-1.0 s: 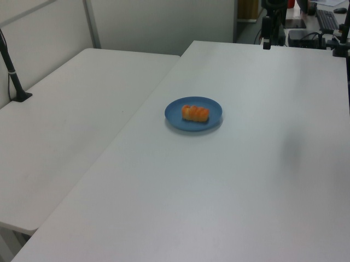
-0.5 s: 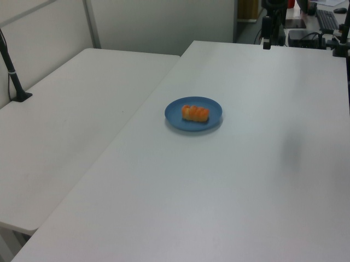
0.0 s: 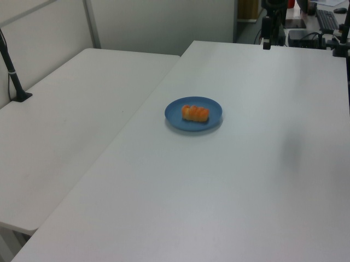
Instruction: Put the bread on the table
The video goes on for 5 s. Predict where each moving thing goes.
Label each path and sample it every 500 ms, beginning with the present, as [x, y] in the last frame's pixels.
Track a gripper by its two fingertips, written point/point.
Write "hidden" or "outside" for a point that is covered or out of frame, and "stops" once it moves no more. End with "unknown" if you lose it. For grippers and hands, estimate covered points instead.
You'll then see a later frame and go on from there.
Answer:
orange bread roll: [195, 114] [195, 114] [195, 114] [195, 114] [195, 114] [195, 113] [194, 113] [196, 101] [233, 89] [269, 89] [279, 89]
gripper: [274, 39]/[267, 49] [270, 40]/[262, 50] [241, 51]/[233, 62] [215, 75]/[206, 86] [204, 96]/[196, 108] [200, 109]/[192, 121] [195, 112]/[192, 117] [196, 101]/[193, 105] [235, 87]/[233, 91] [271, 88]/[270, 92] [280, 87]/[279, 93]

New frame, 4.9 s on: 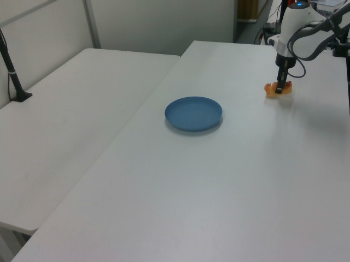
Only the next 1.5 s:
gripper: [279, 87]/[278, 92] [284, 81]/[282, 93] [260, 60]/[258, 72] [250, 52]/[246, 65]

